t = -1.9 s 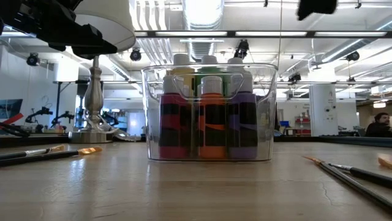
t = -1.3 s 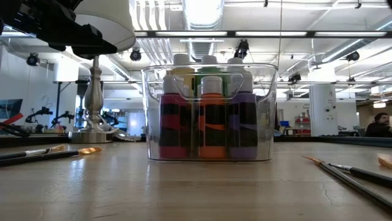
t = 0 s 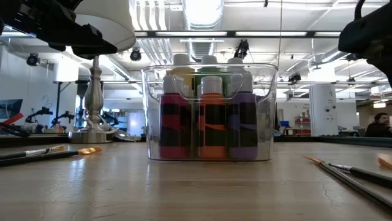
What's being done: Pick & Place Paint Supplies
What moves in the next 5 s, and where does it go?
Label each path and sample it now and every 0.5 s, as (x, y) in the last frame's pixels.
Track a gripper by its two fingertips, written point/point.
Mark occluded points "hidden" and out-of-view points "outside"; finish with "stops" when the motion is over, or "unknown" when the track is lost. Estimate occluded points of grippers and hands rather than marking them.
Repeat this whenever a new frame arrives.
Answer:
black paintbrush with silver ferrule: hidden hidden hidden hidden hidden hidden (364, 112) (339, 119) (325, 125) hidden hidden
robot's right gripper: outside outside outside outside outside outside (320, 103)/(320, 103) (324, 108)/(325, 108) (288, 113)/(288, 113) (251, 84)/(251, 84) (233, 48)/(233, 48)

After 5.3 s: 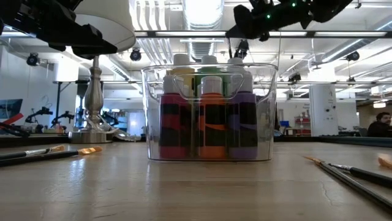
black paintbrush with silver ferrule: (232, 61) (229, 64) (224, 77) hidden hidden hidden hidden hidden hidden hidden hidden
robot's right gripper: (227, 35)/(227, 35) (231, 34)/(231, 34) (221, 55)/(221, 55) (217, 74)/(217, 74) (216, 86)/(216, 86) (216, 89)/(216, 89) (218, 96)/(219, 97) (216, 81)/(221, 82) (228, 55)/(233, 56) (250, 39)/(253, 42) (269, 21)/(270, 25)

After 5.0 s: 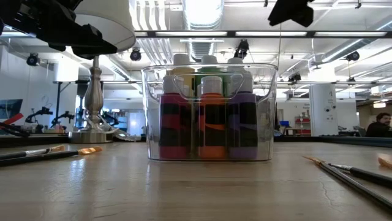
paintbrush with wide orange bristles: (386, 161) (386, 161) (386, 161) (386, 161) (386, 161) (386, 161) (386, 161) hidden hidden hidden (379, 104)
robot's right gripper: (269, 21)/(270, 25) (298, 13)/(299, 18) (335, 34)/(338, 38) (382, 67)/outside (371, 104)/outside (373, 148)/outside (371, 177)/outside (385, 182)/outside outside (376, 144)/(376, 144) (354, 110)/(354, 110)

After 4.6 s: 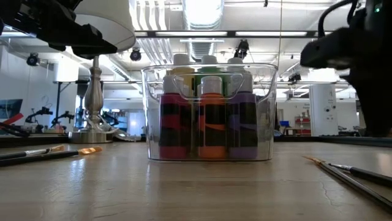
paintbrush with wide orange bristles: hidden (379, 104) (353, 101) (325, 103) hidden hidden (229, 63) (227, 71) (222, 76) hidden hidden
robot's right gripper: (373, 138)/(373, 138) (346, 104)/(346, 104) (308, 96)/(308, 96) (290, 93)/(291, 93) (255, 77)/(255, 77) (229, 46)/(229, 46) (229, 32)/(229, 32) (230, 38)/(230, 38) (220, 61)/(220, 61) (216, 79)/(216, 79) (215, 91)/(215, 91)

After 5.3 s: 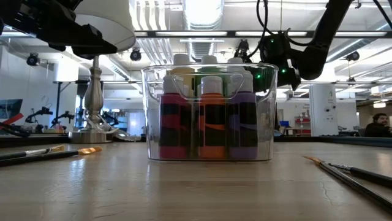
robot's right gripper: (216, 94)/(216, 94) (214, 91)/(216, 93) (232, 75)/(236, 79) (274, 103)/(275, 104) (259, 121)/(259, 121) (245, 133)/(245, 133) (234, 131)/(234, 131) (228, 127)/(228, 127) (223, 117)/(223, 117) (242, 113)/(242, 113) (279, 70)/(280, 70)

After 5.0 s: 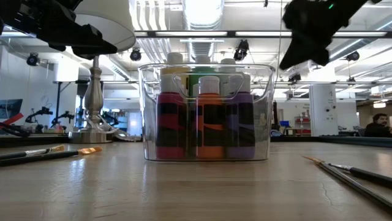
thin paintbrush with pointed orange tip: (352, 182) (352, 182) (352, 182) (352, 182) (352, 182) (350, 183) (339, 187) (351, 184) (361, 155) (359, 124) (341, 106)
black paintbrush with silver ferrule: (365, 175) (365, 175) (365, 175) (365, 175) (365, 175) (365, 175) (365, 175) (369, 174) (380, 173) hidden hidden
robot's right gripper: (279, 70)/(280, 70) (300, 67)/(300, 67) (330, 90)/(330, 90) (314, 122)/(331, 126) (299, 135)/(325, 141) (301, 162)/(323, 163) (312, 166)/(323, 167) (317, 165)/(317, 165) (312, 117)/(312, 117) (314, 81)/(314, 81) (307, 68)/(307, 68)

